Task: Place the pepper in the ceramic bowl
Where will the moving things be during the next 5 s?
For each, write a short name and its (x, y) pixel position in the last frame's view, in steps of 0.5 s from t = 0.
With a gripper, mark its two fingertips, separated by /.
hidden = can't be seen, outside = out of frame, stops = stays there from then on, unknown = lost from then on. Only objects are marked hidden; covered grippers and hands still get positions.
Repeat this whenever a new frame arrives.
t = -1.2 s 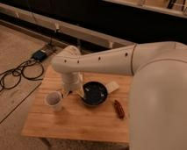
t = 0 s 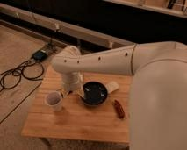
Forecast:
robot's right gripper: (66, 99)/(84, 97) (66, 99)/(84, 97) (70, 99)/(87, 97) (88, 100)/(105, 97) (103, 102)/(119, 100) (109, 104)/(125, 103) (112, 106)/(128, 106) (112, 109)/(128, 108) (112, 110)/(127, 109) stops

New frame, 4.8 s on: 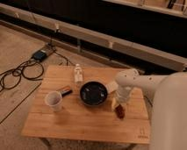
dark red pepper: (119, 109) (120, 110) (120, 109) (117, 102) (112, 97) (106, 92) (102, 91) (100, 91) (99, 92) (97, 94) (96, 93)
robot's right gripper: (112, 111)/(127, 110) (116, 112)/(123, 111) (119, 109)/(120, 109) (116, 101)/(118, 101) (110, 94)/(111, 94) (105, 91)/(106, 91) (101, 91)/(102, 90) (95, 92)/(101, 90) (90, 94)/(104, 89) (89, 93)/(104, 88) (90, 90)/(105, 86)

